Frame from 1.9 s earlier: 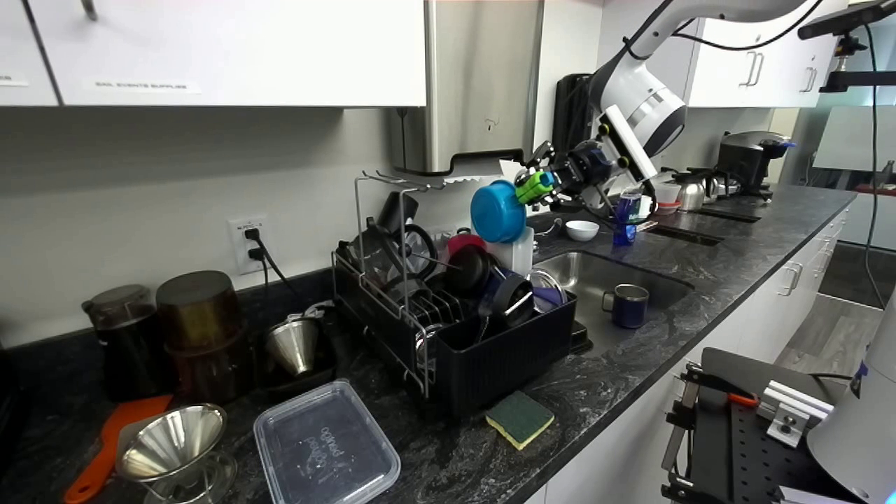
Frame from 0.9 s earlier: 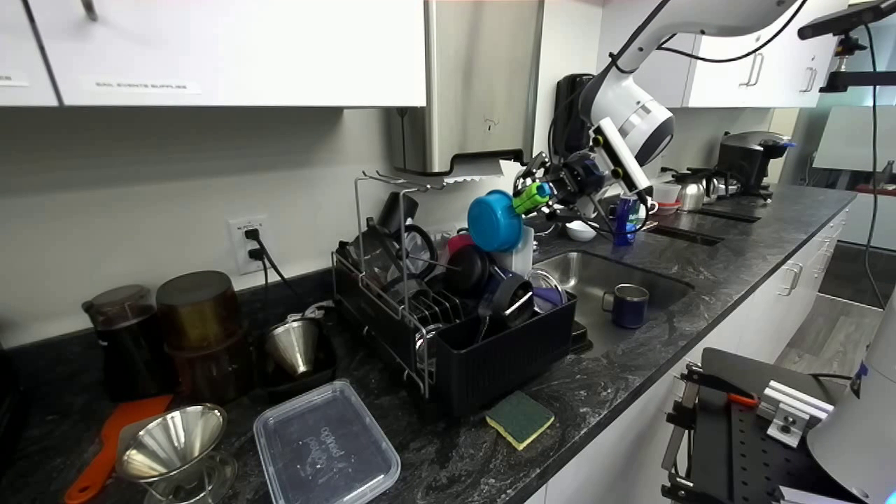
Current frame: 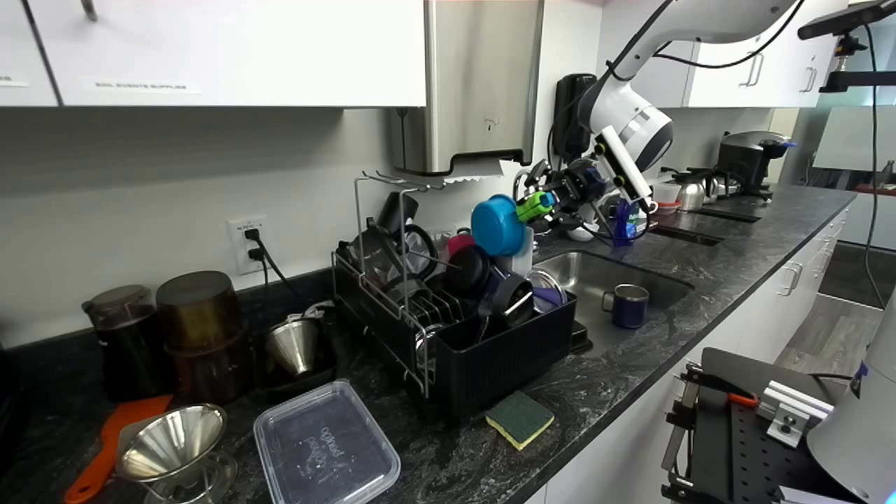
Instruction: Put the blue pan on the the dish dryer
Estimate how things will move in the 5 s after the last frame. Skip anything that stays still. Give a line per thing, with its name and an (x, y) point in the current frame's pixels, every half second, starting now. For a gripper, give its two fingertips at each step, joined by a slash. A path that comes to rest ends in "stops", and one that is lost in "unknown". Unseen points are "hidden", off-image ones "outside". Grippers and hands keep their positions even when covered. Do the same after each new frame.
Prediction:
blue pan with green handle: (507, 223) (509, 224) (510, 224) (510, 224) (510, 224) (510, 224) (513, 227) (518, 232) (523, 235) (531, 240) (534, 243)
gripper: (532, 224)/(522, 208) (536, 228)/(527, 212) (536, 228)/(527, 211) (536, 228)/(527, 211) (536, 228)/(527, 211) (536, 228)/(527, 211) (540, 233)/(525, 206) (549, 241)/(525, 196) (556, 246)/(530, 201) (565, 254)/(536, 210) (579, 267)/(547, 224)

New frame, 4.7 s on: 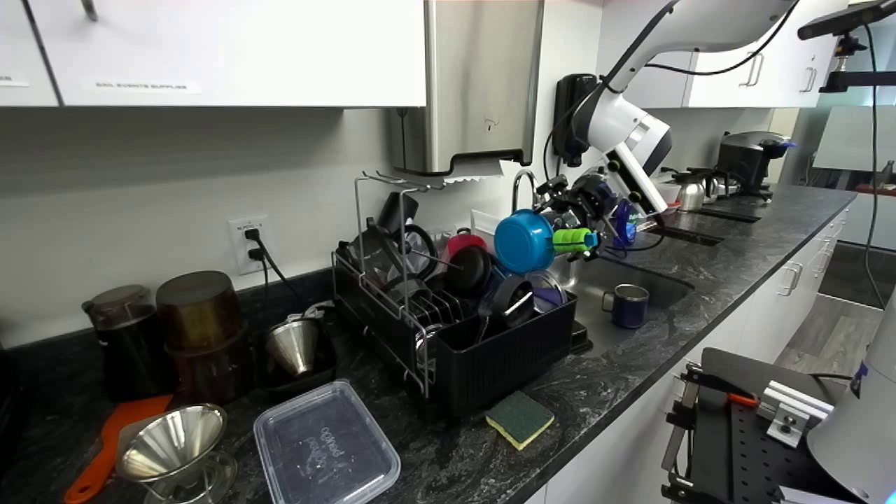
blue pan with green handle: (535, 242) (534, 243) (534, 243) (529, 242) (518, 232) (505, 212) (519, 221) (523, 231) (519, 237) stops
gripper: (572, 261)/(541, 217) (589, 273)/(556, 231) (595, 281)/(570, 249) (580, 278)/(572, 265) (564, 264)/(560, 254) (555, 250)/(552, 240) (573, 260)/(570, 253) (584, 272)/(582, 267) (572, 278)/(569, 275) (563, 284)/(558, 282) (567, 284)/(561, 282)

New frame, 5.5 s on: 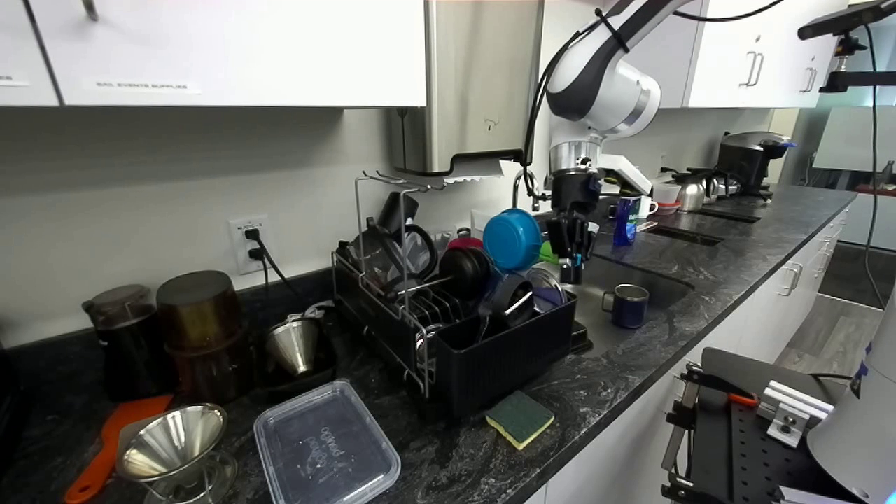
gripper: (574, 285)/(568, 283) (577, 285)/(572, 284) (579, 286)/(574, 285) (583, 285)/(568, 282) (585, 280)/(564, 276) (584, 279)/(562, 274) (576, 284)/(565, 282) (570, 285)/(570, 285) (574, 286)/(568, 285) (592, 283)/(575, 278) (611, 258)/(593, 245)

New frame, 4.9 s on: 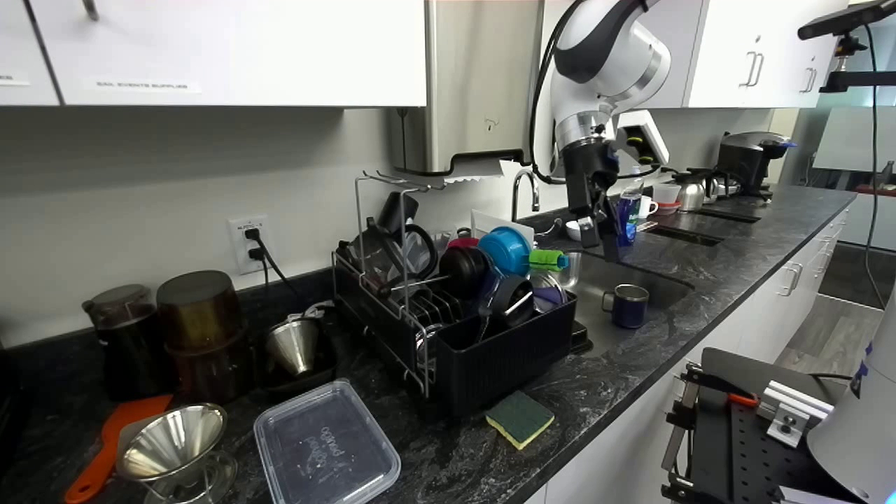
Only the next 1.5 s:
gripper: (611, 262)/(592, 250) (607, 220)/(588, 198) (613, 190)/(598, 166) (614, 191)/(601, 167)

